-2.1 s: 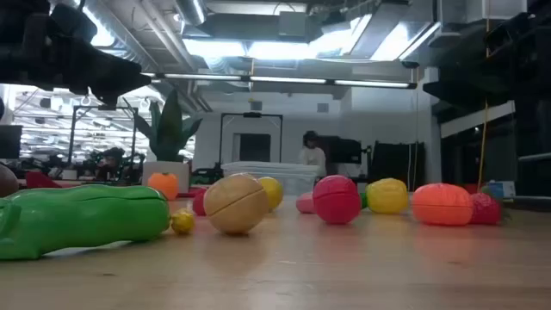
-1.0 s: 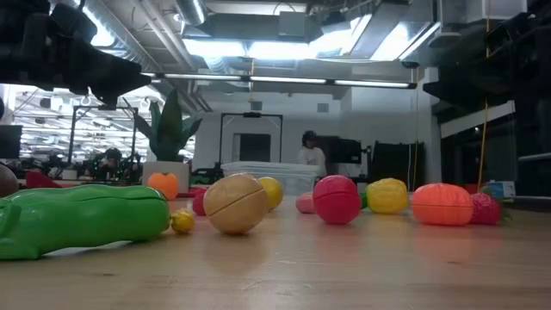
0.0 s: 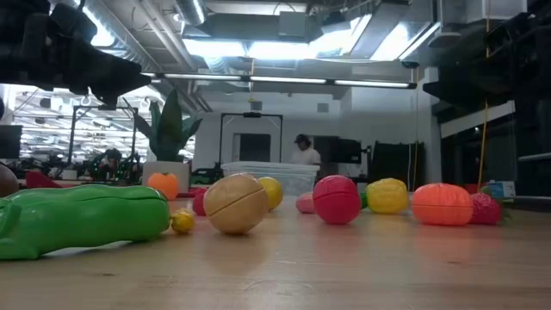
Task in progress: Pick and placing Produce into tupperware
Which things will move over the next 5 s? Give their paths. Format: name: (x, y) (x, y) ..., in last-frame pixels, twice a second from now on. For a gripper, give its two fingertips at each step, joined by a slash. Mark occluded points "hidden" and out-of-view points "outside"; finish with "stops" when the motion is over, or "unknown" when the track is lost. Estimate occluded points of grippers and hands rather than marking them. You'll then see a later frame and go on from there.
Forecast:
robot's left gripper: (150, 80)/(140, 71) (150, 81)/(140, 71) (150, 81)/(140, 71) (150, 80)/(140, 71) (150, 80)/(140, 71) (150, 80)/(141, 72) (151, 80)/(142, 73) (150, 77)/(142, 69) (143, 49)/(135, 38) (157, 73)/(154, 66) (148, 111)/(149, 110)
robot's right gripper: (441, 76)/(423, 89) (441, 76)/(423, 89) (441, 76)/(423, 89) (441, 75)/(423, 89) (441, 73)/(423, 89) (441, 74)/(423, 91) (441, 74)/(423, 91) (441, 63)/(423, 85) (446, 30)/(427, 54) (413, 45)/(402, 64) (381, 86)/(379, 98)

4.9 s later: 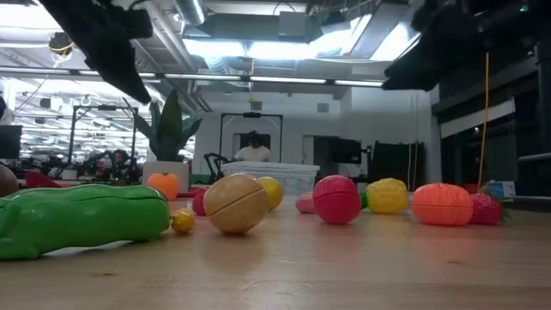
robot's left gripper: (148, 106)/(149, 104) (148, 117)/(149, 117) (148, 118)/(148, 117) (158, 133)/(161, 131) (164, 143)/(171, 142) (166, 154)/(174, 155) (162, 164)/(169, 165) (157, 183)/(164, 187) (163, 192)/(170, 197) (158, 192)/(163, 197) (154, 193)/(158, 197)
robot's right gripper: (383, 78)/(380, 91) (378, 99)/(376, 109) (378, 99)/(377, 109) (377, 98)/(376, 108) (377, 98)/(376, 108) (377, 98)/(376, 108) (378, 98)/(376, 109) stops

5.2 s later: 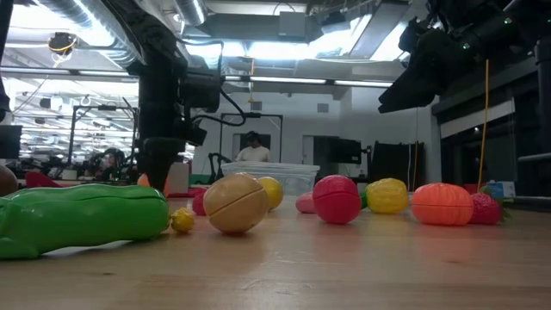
orange toy fruit: (153, 186) (150, 172) (156, 122) (163, 92) (164, 69) (184, 84) (203, 88) (210, 89) (241, 95) (259, 105) (256, 114)
robot's left gripper: (153, 193)/(156, 198) (150, 179)/(151, 182) (160, 121)/(163, 117) (176, 100)/(175, 88) (182, 78)/(167, 62) (199, 92)/(195, 79) (210, 104)/(214, 97) (213, 96)/(219, 89) (247, 101)/(256, 97) (259, 110)/(269, 108) (258, 123)/(264, 122)

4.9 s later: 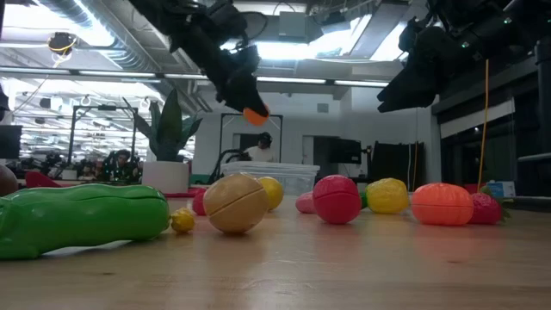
orange toy fruit: (256, 113) (261, 124) (263, 136) (262, 149) (261, 157) (260, 157) (256, 175) (256, 182) stops
robot's left gripper: (258, 119)/(264, 117) (266, 131)/(271, 130) (263, 154)/(268, 154) (263, 163)/(267, 163) (263, 163)/(267, 163) (263, 163)/(267, 163) (259, 180)/(263, 182) (260, 180)/(263, 182) (254, 153)/(258, 154) (234, 120)/(237, 117) (209, 87)/(204, 77)

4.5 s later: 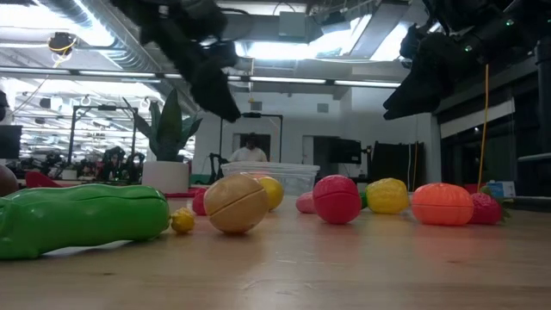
robot's left gripper: (234, 120)/(237, 117) (209, 87)/(204, 77) (180, 78)/(163, 66) (177, 79)/(158, 67) (177, 80)/(160, 68) (176, 82)/(158, 71) (171, 93)/(153, 82) stops
robot's right gripper: (385, 108)/(384, 119) (379, 97)/(377, 110) (382, 72)/(372, 92) (386, 78)/(377, 99) (384, 74)/(375, 94) (373, 102)/(370, 118) (375, 134)/(372, 143) (380, 157)/(380, 163) (388, 186)/(387, 188) (391, 216)/(390, 213) (387, 217)/(389, 214)

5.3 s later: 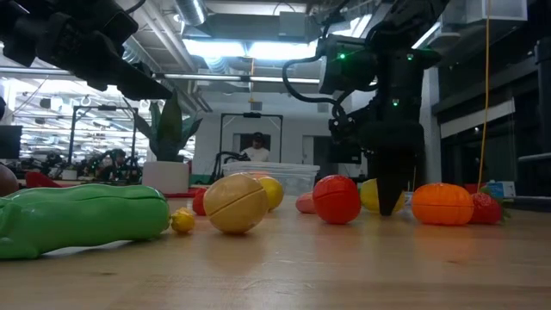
yellow toy pineapple: (378, 196) (370, 164) (362, 133) (358, 103) (355, 82) (352, 75) (352, 78) (327, 81) (288, 81) (263, 93) (268, 99)
robot's left gripper: (171, 94)/(152, 84) (171, 94)/(152, 84) (170, 96)/(151, 85) (170, 96)/(151, 85) (170, 95)/(152, 84) (170, 95)/(152, 84) (170, 95)/(152, 84) (170, 95)/(152, 84) (174, 88)/(156, 76) (178, 78)/(160, 65) (177, 79)/(160, 67)
robot's right gripper: (386, 216)/(388, 214) (384, 207)/(386, 206) (362, 142)/(364, 147) (349, 109)/(351, 117) (341, 86)/(342, 93) (339, 82)/(342, 90) (341, 87)/(347, 94) (315, 94)/(319, 102) (272, 84)/(278, 91) (247, 98)/(255, 105) (261, 111)/(271, 117)

